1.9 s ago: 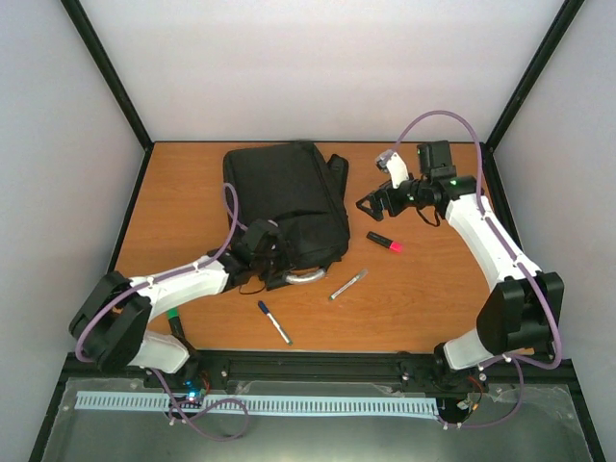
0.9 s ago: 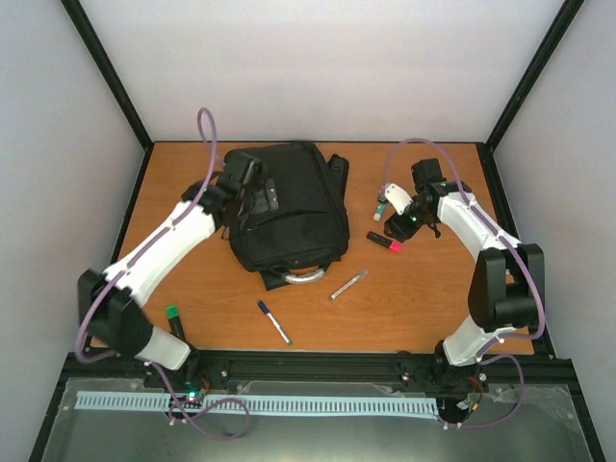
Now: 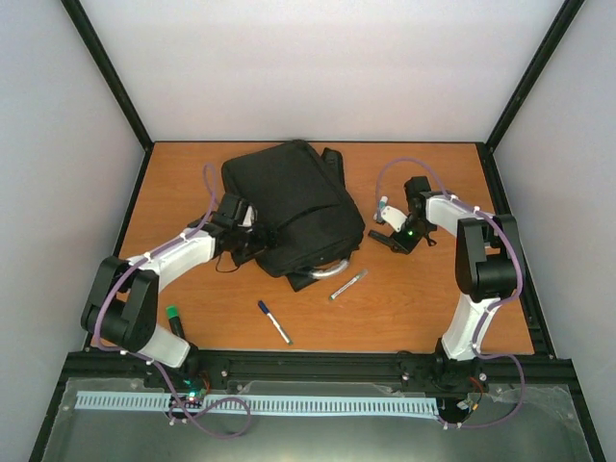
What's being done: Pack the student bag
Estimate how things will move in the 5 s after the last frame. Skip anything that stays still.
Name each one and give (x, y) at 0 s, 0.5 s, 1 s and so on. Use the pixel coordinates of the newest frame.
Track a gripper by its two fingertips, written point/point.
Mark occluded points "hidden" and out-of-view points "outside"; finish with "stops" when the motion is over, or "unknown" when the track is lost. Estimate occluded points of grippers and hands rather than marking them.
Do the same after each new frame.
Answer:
black highlighter with pink cap: (385, 241) (387, 236) (385, 227) (382, 225) (380, 226) (363, 223) (334, 232) (330, 226) (327, 215) (327, 210) (323, 212)
robot's left gripper: (257, 255)/(283, 242) (243, 242)/(273, 236) (257, 208)/(290, 218) (278, 204)/(305, 223) (273, 194)/(296, 214) (271, 200)/(290, 219) (284, 207)/(285, 208) (282, 206)/(284, 207) (281, 208)/(282, 209) stops
robot's right gripper: (393, 250)/(399, 243) (397, 250)/(402, 244) (393, 239)/(399, 234) (388, 239)/(394, 235) (385, 241)/(391, 237) (366, 233)/(371, 229) (340, 244)/(345, 241) (334, 238)/(339, 236) (329, 223)/(336, 220) (334, 221)/(340, 216) (328, 229)/(334, 225)

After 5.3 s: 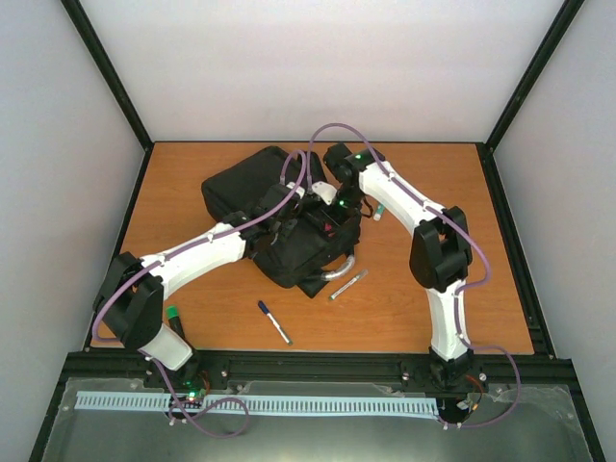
black highlighter with pink cap: (319, 219) (308, 211) (302, 209) (301, 211) hidden hidden hidden hidden hidden hidden hidden
robot's left gripper: (279, 211)/(280, 211) (280, 212)/(281, 213) (281, 212)/(282, 213) (282, 213)/(283, 214) (282, 214)/(283, 214) (282, 214)/(284, 214) (285, 213)/(286, 214) (291, 218)/(292, 219) stops
robot's right gripper: (324, 234)/(329, 229) (312, 224)/(317, 220) (303, 222)/(312, 216) (314, 228)/(320, 223) (307, 219)/(308, 219) (310, 227)/(315, 222) (349, 259)/(352, 250) (367, 289)/(368, 277) (373, 230)/(379, 219) (373, 204)/(391, 197) (374, 208)/(390, 204)

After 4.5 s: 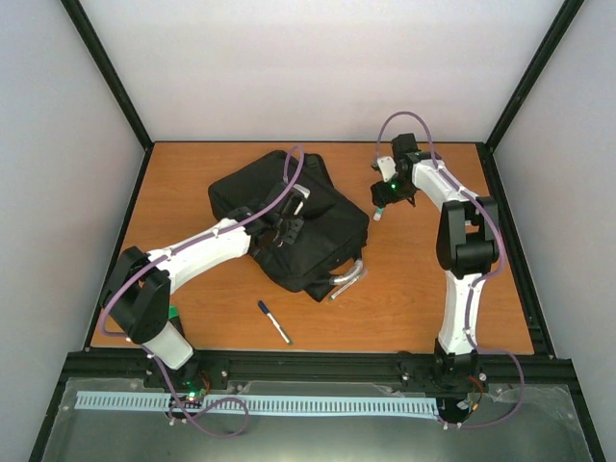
green and white glue stick: (380, 209) (380, 209) (383, 210) (386, 211) (387, 207) (377, 193) (350, 215) (328, 231) (317, 223) (314, 222) (312, 220)
robot's right gripper: (374, 203)/(391, 197) (374, 208)/(390, 204) (377, 212)/(387, 209) (377, 217)/(391, 213) (384, 218)/(390, 216) (381, 198)/(386, 196) (351, 226)/(355, 224) (329, 239)/(333, 237) (319, 230)/(323, 228) (307, 229)/(311, 227) (310, 227)/(320, 221)

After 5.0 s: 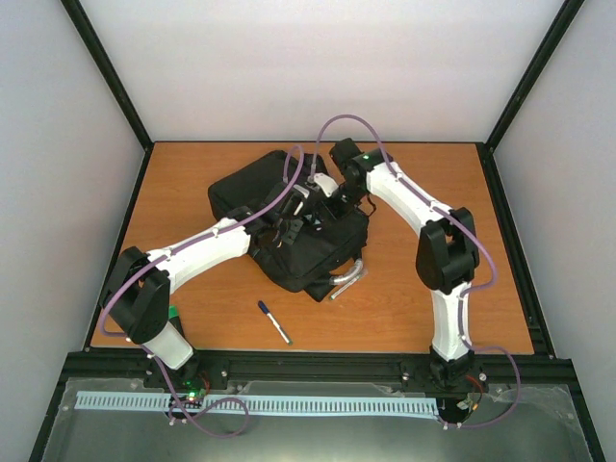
robot's right gripper: (312, 227)/(322, 221) (326, 233)/(329, 230) (318, 228)/(320, 227) (308, 216)/(311, 214) (310, 216)/(314, 214) (334, 238)/(338, 232) (360, 290)/(361, 279) (354, 294)/(355, 282) (358, 287)/(358, 271) stops

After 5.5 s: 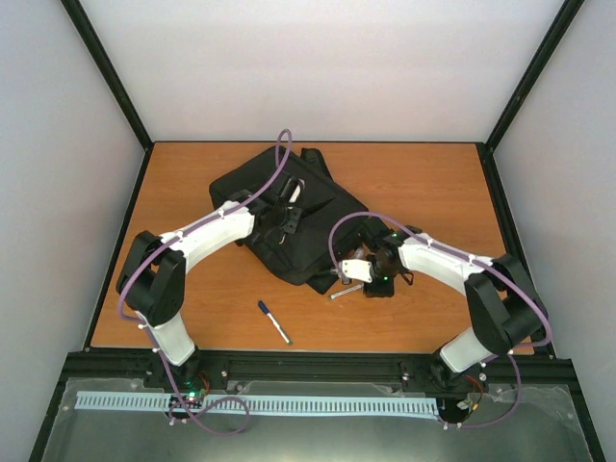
silver pen: (351, 290) (351, 290) (351, 289) (356, 292) (356, 287) (343, 263) (332, 242) (325, 226) (322, 228) (314, 225) (309, 218)
robot's right gripper: (369, 296)/(368, 283) (369, 292)/(370, 276) (366, 290)/(367, 278) (372, 294)/(372, 288) (378, 301)/(379, 296) (360, 271)/(361, 266) (348, 247)/(350, 242) (340, 237)/(342, 234) (339, 245)/(342, 242) (320, 235)/(323, 233) (314, 226)/(322, 222)

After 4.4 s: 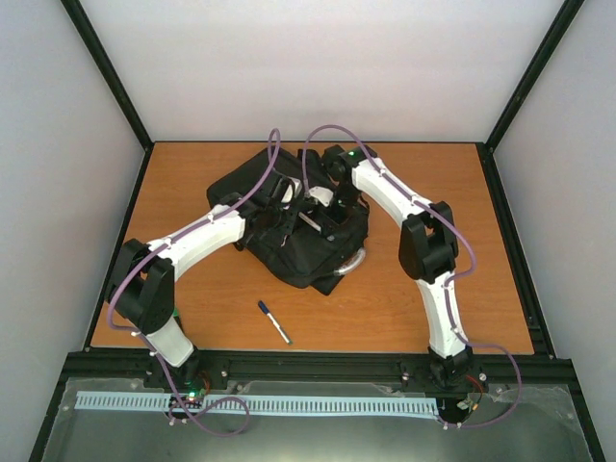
black backpack: (289, 218) (290, 218) (290, 218) (290, 218) (290, 218) (290, 218) (291, 218) (292, 218) (325, 220) (343, 224) (344, 224)
silver pen: (315, 226) (309, 219) (308, 216) (306, 215) (296, 211) hidden hidden hidden hidden hidden hidden
robot's left gripper: (292, 218)/(293, 219) (292, 218)/(293, 219) (292, 218)/(293, 219) (292, 218)/(294, 219) (292, 218)/(294, 219) (291, 218)/(295, 219) (260, 206)/(294, 209) (245, 243)/(272, 226) (284, 213)/(311, 201) (255, 213)/(289, 204) (258, 273)/(298, 277)
robot's right gripper: (324, 237)/(326, 234) (310, 226)/(317, 221) (330, 230)/(334, 226) (325, 227)/(327, 226) (309, 218)/(311, 217) (309, 217)/(313, 214) (349, 200)/(363, 190) (346, 219)/(355, 214) (363, 265)/(371, 260) (392, 243)/(406, 235) (394, 227)/(410, 219)

